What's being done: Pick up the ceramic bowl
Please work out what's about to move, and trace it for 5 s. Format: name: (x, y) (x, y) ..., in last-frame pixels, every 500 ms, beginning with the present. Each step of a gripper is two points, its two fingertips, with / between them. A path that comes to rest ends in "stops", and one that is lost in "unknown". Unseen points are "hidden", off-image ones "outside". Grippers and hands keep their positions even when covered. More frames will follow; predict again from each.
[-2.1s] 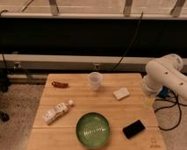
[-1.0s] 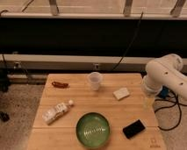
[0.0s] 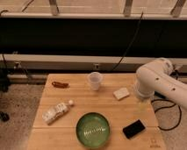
robot's right gripper: (139, 113)/(132, 91) (135, 116)/(126, 94) (132, 118)/(121, 97) (130, 120)/(117, 99) (126, 122)/(111, 103) (123, 123)/(107, 105) (120, 125)/(103, 108) (117, 128)/(100, 111) (115, 130)/(98, 114) (115, 133)/(98, 116) (115, 134)/(98, 118)

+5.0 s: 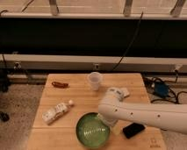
robot's right gripper: (115, 134)/(98, 118) (115, 135)/(99, 119) (115, 136)/(98, 119) (115, 136)/(98, 120) (115, 137)/(98, 121) (115, 137)/(98, 121) (115, 138)/(98, 122) (114, 138)/(98, 122) stops

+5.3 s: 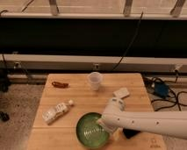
green ceramic bowl: (93, 130) (93, 130) (93, 130) (93, 130) (93, 130) (93, 130) (93, 130) (91, 128) (92, 123) (93, 118) (92, 117)
robot's right gripper: (114, 140)/(98, 124) (114, 140)/(98, 124) (114, 140)/(98, 124) (114, 140)/(98, 124) (114, 140)/(98, 124) (114, 141)/(98, 125) (111, 139)/(99, 127) (108, 136)/(101, 129) (106, 131)/(103, 129) (105, 129)/(102, 126) (104, 126)/(101, 124)

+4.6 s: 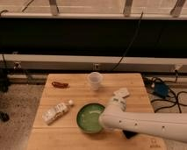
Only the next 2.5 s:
green ceramic bowl: (92, 118) (91, 117) (91, 115) (90, 114) stops
robot's right gripper: (105, 128)/(102, 126) (104, 126)/(101, 124) (103, 125)/(100, 122) (103, 123)/(100, 121) stops

